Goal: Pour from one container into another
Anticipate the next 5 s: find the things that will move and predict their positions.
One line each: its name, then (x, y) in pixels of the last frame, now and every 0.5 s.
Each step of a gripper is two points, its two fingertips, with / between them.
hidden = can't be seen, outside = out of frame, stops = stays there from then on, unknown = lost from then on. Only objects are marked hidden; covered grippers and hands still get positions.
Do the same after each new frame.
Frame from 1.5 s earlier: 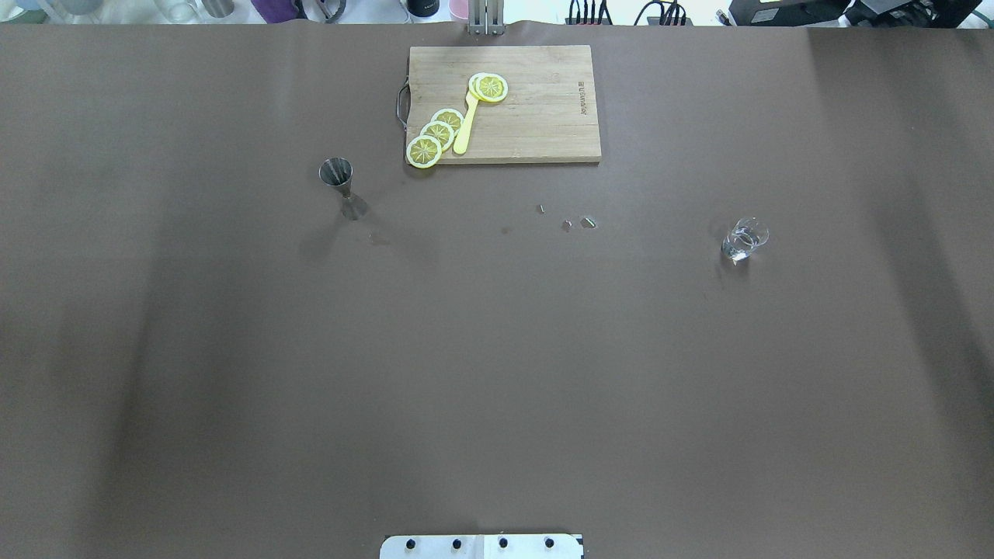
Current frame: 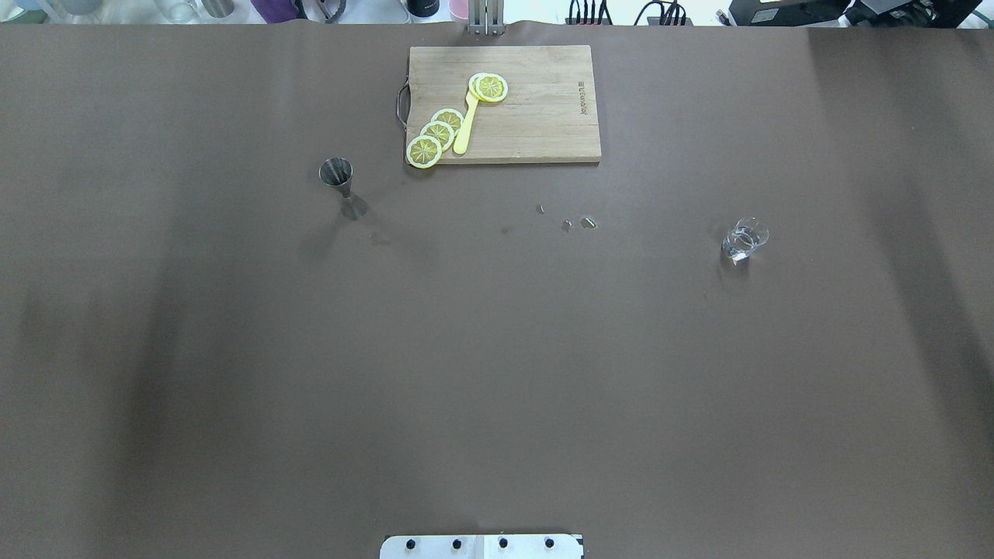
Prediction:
robot's left gripper: outside outside outside outside/(31, 145) outside/(51, 153) (7, 134)/(61, 160) (12, 114)/(69, 146) (81, 143)/(138, 174) (124, 201)/(184, 225) (126, 216)/(193, 236) (165, 216)/(234, 223)
robot's right gripper: outside outside outside outside outside outside outside (961, 219)/outside (913, 246)/(939, 211) (878, 261)/(894, 220) (845, 272)/(854, 225)

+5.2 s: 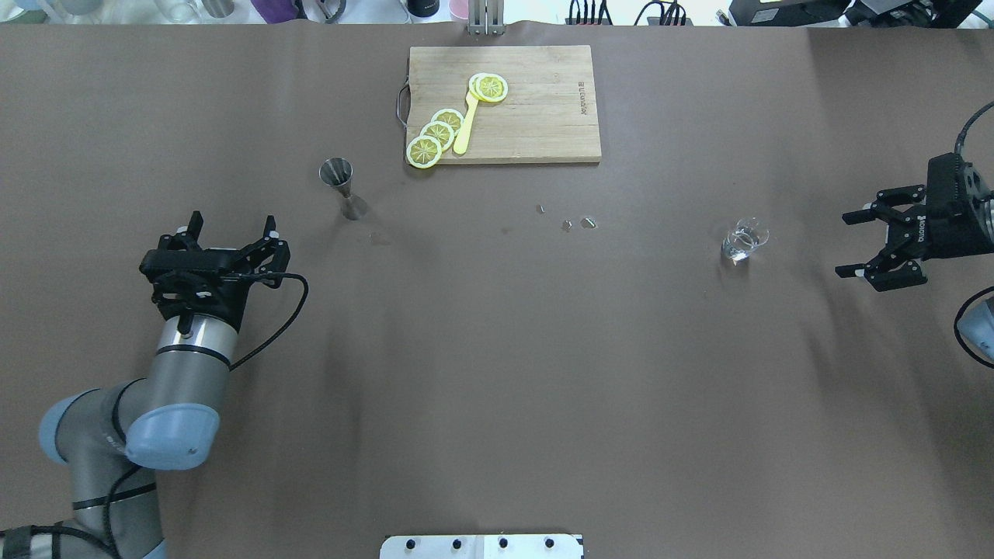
small clear glass cup: (744, 241) (744, 241) (744, 241) (744, 241) (744, 241) (744, 241) (744, 241) (744, 241) (744, 241) (746, 236) (759, 215)
robot's left gripper: (198, 214)/(266, 219) (237, 214)/(301, 216) (283, 216)/(341, 218) (304, 220)/(358, 220) (315, 219)/(367, 217) (307, 202)/(359, 200) (313, 195)/(360, 192) (314, 189)/(359, 186) (322, 186)/(362, 183) (331, 185)/(360, 183) (346, 173)/(359, 172)
robot's right gripper: (833, 271)/(839, 222) (813, 269)/(815, 219) (795, 259)/(797, 209) (776, 265)/(778, 215) (759, 257)/(761, 208) (744, 268)/(745, 221) (743, 266)/(743, 224) (735, 261)/(737, 221) (730, 262)/(732, 227) (730, 253)/(732, 228) (744, 229)/(747, 203)

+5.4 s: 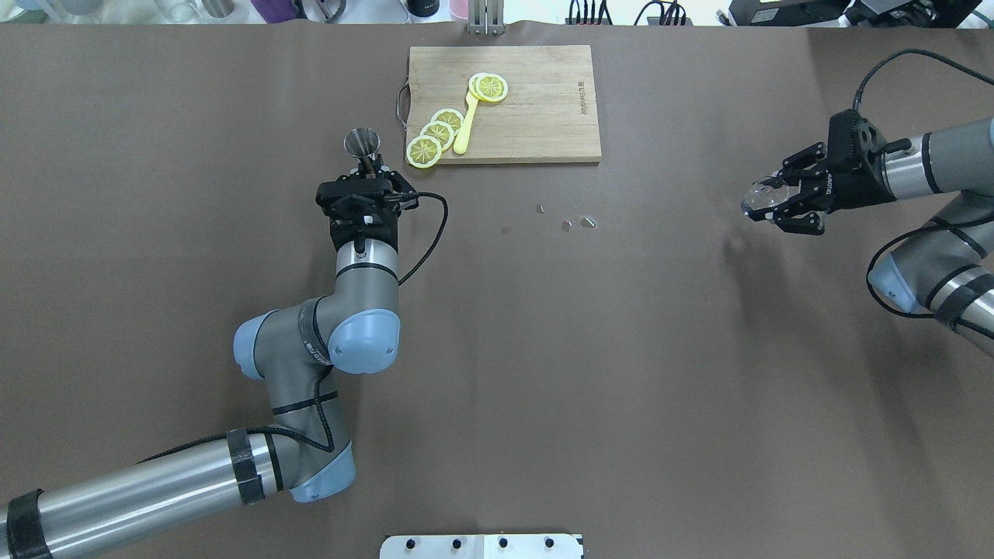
metal jigger: (367, 157) (388, 147) (403, 143) (413, 164) (429, 192) (453, 229) (460, 247) (471, 267) (476, 270) (477, 263) (480, 258)
small clear glass cup: (764, 199) (741, 155) (698, 114) (682, 98) (669, 98) (635, 97) (606, 108) (571, 128) (546, 159) (531, 194) (530, 225)
robot's left gripper: (366, 157)/(379, 157) (386, 148)/(399, 148) (402, 148)/(415, 148) (412, 170)/(426, 173) (437, 205)/(450, 208) (452, 233)/(466, 237) (459, 254)/(472, 258) (470, 272)/(483, 276) (474, 279)/(487, 283) (475, 267)/(488, 271) (477, 263)/(490, 268)
robot's right gripper: (745, 215)/(749, 189) (722, 174)/(727, 148) (679, 139)/(684, 111) (663, 129)/(668, 99) (648, 132)/(653, 101) (619, 132)/(621, 100) (595, 147)/(593, 113) (571, 164)/(566, 131) (538, 189)/(532, 154) (540, 235)/(531, 199) (544, 266)/(533, 231)

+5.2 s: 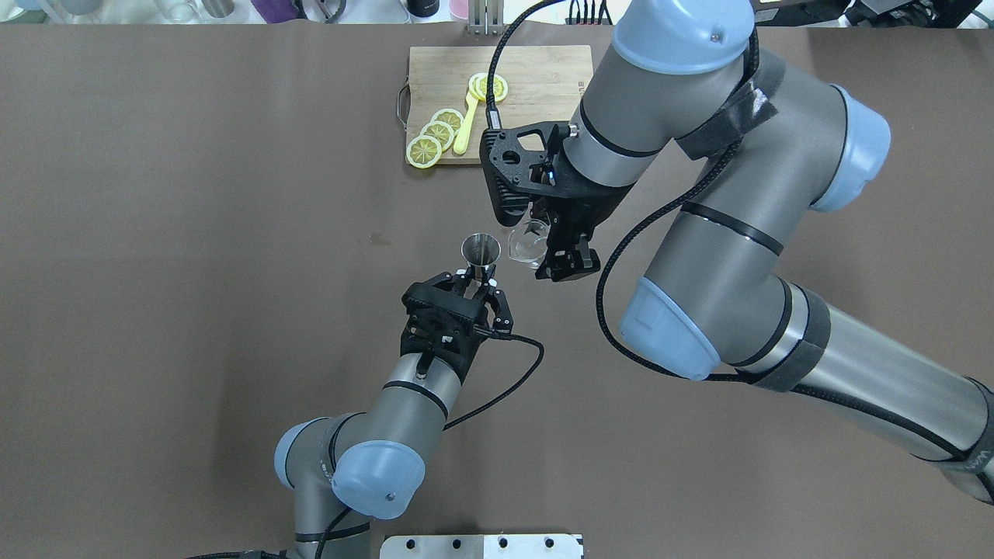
small clear glass cup: (530, 239) (524, 235) (519, 214) (513, 197) (508, 202) (509, 206) (513, 208) (515, 211) (516, 216) (517, 220) hidden
robot's right gripper: (540, 278)/(529, 244) (536, 278)/(526, 243) (531, 251)/(522, 218) (524, 233)/(517, 201) (519, 237)/(513, 205) (521, 241)/(515, 209) (526, 242)/(520, 211) (528, 240)/(522, 209) (532, 246)/(527, 214) (529, 251)/(524, 220) (527, 253)/(523, 222)

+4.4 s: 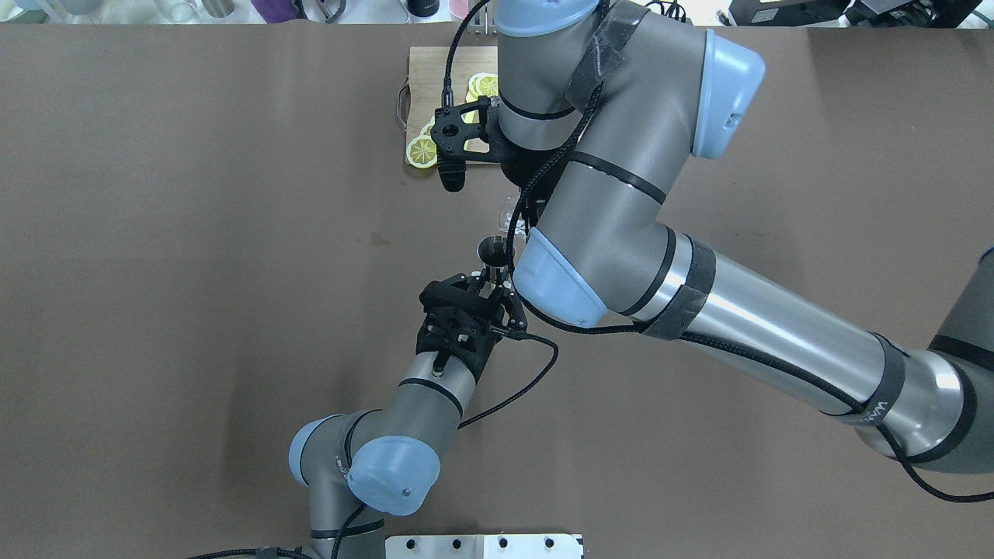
small clear glass cup: (517, 220) hidden hidden hidden hidden hidden hidden hidden hidden hidden (632, 175)
robot's right gripper: (531, 251)/(526, 219) (527, 252)/(522, 221) (530, 254)/(526, 223) (537, 258)/(533, 227) (541, 267)/(537, 236) (543, 273)/(538, 242) (542, 273)/(538, 242) (535, 267)/(530, 235) (547, 251)/(542, 218) (602, 225)/(596, 191) (644, 209)/(641, 175)

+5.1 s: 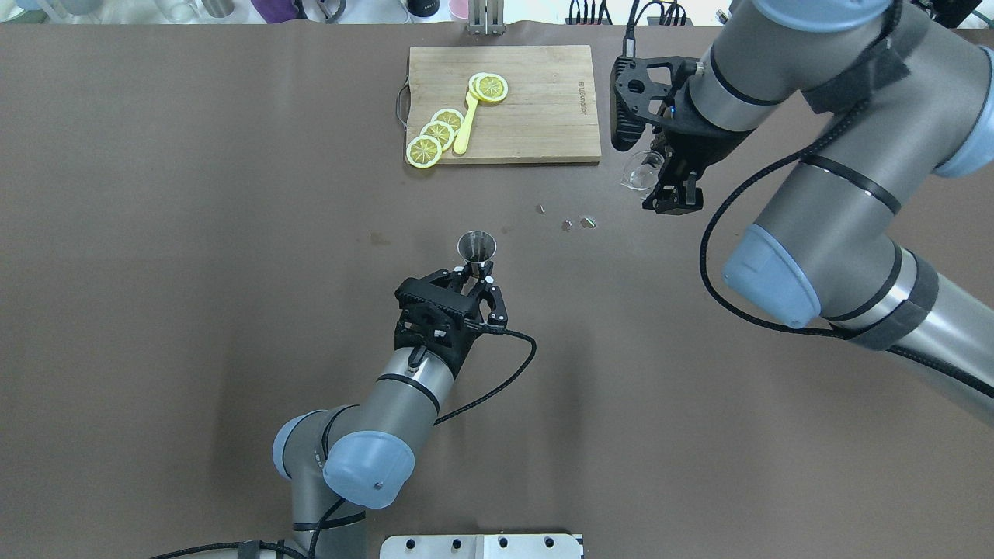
metal jigger: (477, 255) (424, 258) (369, 261) (293, 264) (217, 267) (189, 269) (192, 269) (196, 270) (209, 280) (220, 286) (226, 289)
small clear glass cup: (646, 171) (694, 170) (739, 171) (749, 189) (759, 207) (762, 218) (760, 225) stops
robot's left gripper: (474, 259)/(487, 263) (448, 251)/(460, 257) (380, 257)/(392, 263) (321, 239)/(333, 246) (206, 254)/(220, 258) (197, 263)/(210, 264) (196, 262)/(210, 262) (197, 262)/(211, 262) (220, 277)/(233, 276) (230, 282)/(243, 282) (236, 285)/(248, 284)
robot's right gripper: (649, 210)/(647, 175) (692, 202)/(694, 168) (721, 200)/(727, 167) (734, 214)/(739, 182) (741, 229)/(745, 198) (749, 238)/(753, 209) (742, 245)/(744, 218) (741, 251)/(743, 225) (741, 249)/(744, 223) (741, 242)/(745, 217) (741, 241)/(745, 215)

